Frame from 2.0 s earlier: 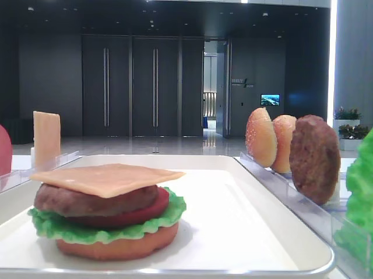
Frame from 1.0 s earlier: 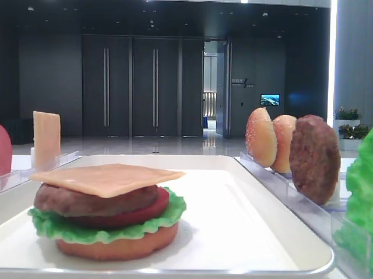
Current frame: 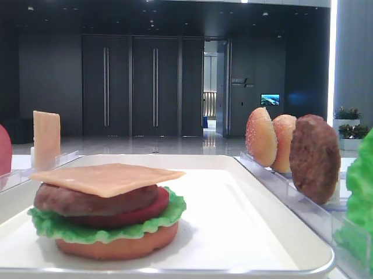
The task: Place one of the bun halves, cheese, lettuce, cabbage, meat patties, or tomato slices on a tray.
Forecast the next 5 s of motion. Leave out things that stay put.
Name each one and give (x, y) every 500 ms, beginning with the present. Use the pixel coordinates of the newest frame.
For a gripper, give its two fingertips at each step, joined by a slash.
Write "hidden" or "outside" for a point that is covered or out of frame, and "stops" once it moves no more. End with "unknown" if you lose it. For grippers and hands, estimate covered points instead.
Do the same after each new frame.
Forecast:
robot's right gripper: outside outside (354, 76)/outside (345, 78)/outside (272, 77)/(308, 83) (230, 74)/(266, 83) (235, 90)/(272, 96) (234, 111)/(271, 118) (231, 117)/(267, 124) (231, 125)/(267, 131) (252, 128)/(267, 130)

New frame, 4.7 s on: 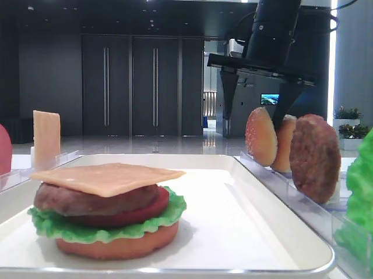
sesame top bun half: (261, 137) (261, 137) (261, 137) (260, 113) (256, 73) (250, 26) (229, 13) (148, 13) (94, 52) (84, 84) (75, 101)
robot's right gripper: (234, 125)/(269, 131) (253, 128)/(265, 129) (253, 128)/(264, 129) (253, 110)/(265, 111) (241, 58)/(252, 61) (257, 2)/(269, 7) outside outside (98, 13)/(111, 40) (90, 57)/(103, 81) (79, 63)/(92, 86)

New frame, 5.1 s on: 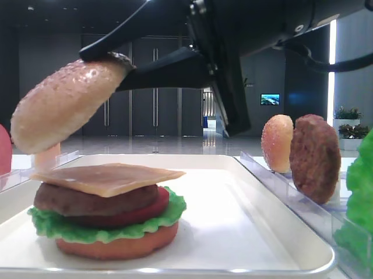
sesame top bun half: (71, 103) (76, 124) (79, 133) (80, 136) (83, 140) (89, 148) (96, 155) (98, 157) stops
robot's right gripper: (77, 66)/(89, 89) (85, 88)/(96, 109) (86, 98)/(97, 119) (86, 100)/(98, 120) (89, 105)/(103, 127) (102, 128)/(125, 158) (105, 133)/(139, 172) (120, 126)/(160, 166) (198, 92)/(232, 126) outside outside

